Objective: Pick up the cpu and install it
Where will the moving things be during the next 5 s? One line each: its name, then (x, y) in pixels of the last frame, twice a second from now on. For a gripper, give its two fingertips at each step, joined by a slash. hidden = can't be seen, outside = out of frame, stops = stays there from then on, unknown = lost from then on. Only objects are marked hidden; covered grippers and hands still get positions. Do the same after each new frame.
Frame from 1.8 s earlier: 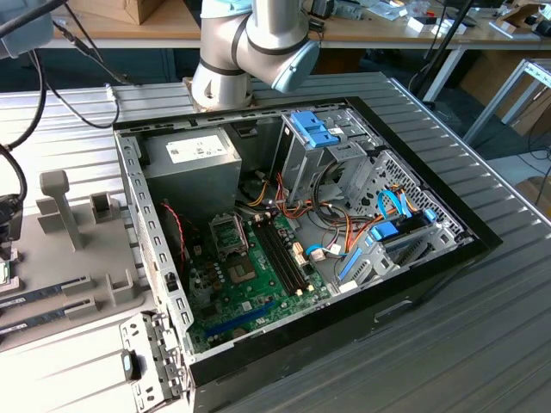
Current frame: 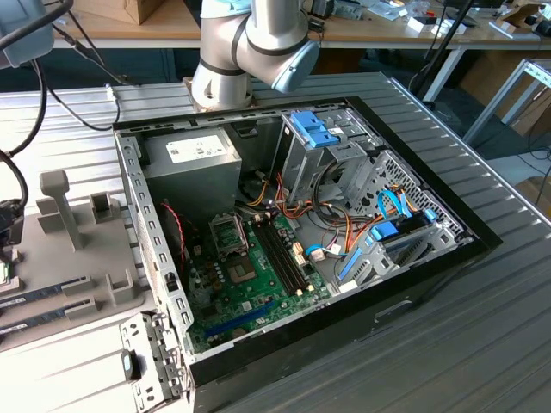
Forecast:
gripper: (7, 259)/outside (7, 260)/outside (7, 263)/outside (7, 263)/outside (7, 263)/outside (11, 262)/outside (14, 260)/outside stops

